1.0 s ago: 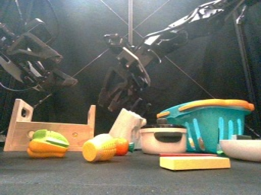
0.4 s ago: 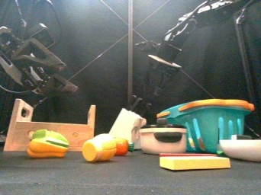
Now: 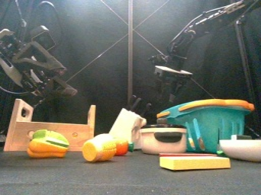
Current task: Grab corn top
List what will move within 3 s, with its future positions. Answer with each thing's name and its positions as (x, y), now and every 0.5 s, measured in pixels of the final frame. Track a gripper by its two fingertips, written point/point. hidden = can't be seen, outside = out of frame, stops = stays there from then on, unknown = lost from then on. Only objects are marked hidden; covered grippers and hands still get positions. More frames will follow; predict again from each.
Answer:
robot's right gripper: (156, 94)/(168, 95) (174, 104)/(184, 102) (178, 122)/(189, 120) (181, 131)/(193, 130) (181, 137)/(193, 136) (181, 140)/(192, 139) (182, 141)/(194, 140)

